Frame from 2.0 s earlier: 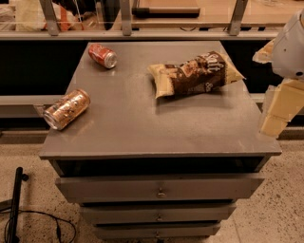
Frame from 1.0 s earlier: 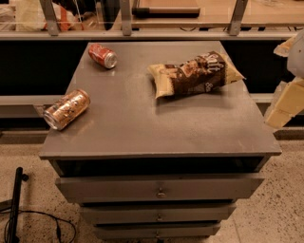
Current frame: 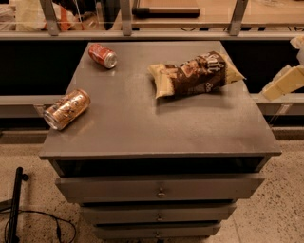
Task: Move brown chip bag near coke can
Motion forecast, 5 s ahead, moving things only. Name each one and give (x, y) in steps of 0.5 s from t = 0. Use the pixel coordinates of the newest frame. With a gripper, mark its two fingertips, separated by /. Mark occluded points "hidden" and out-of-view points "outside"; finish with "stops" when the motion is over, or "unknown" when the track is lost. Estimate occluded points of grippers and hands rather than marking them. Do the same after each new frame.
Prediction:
brown chip bag: (194, 76) (194, 76) (194, 76) (194, 76) (194, 76) (194, 76) (194, 75) (190, 71) (181, 68) (172, 65) (162, 62)
robot gripper: (261, 98)/(291, 42) (248, 90)/(277, 42) (239, 86)/(264, 44) (231, 84)/(252, 47) (221, 87)/(242, 49) (218, 82)/(232, 56) (219, 74)/(224, 64) (216, 66)/(221, 59) (208, 60)/(212, 53) (198, 54)/(202, 48) (186, 48)/(190, 42)

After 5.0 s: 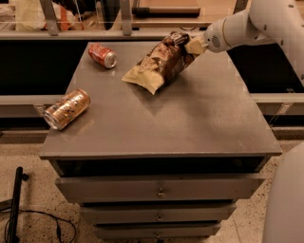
brown chip bag: (162, 62) (155, 59) (148, 57) (142, 55) (137, 54) (136, 55) (137, 57) stops
robot gripper: (186, 48)/(190, 42) (177, 44)/(181, 39) (169, 41)/(173, 36) (163, 38)/(167, 34) (158, 37)/(162, 32) (155, 38)/(161, 32) (149, 43)/(161, 33) (145, 48)/(163, 32) (156, 52)/(174, 31) (170, 56)/(187, 33) (181, 61)/(199, 36)

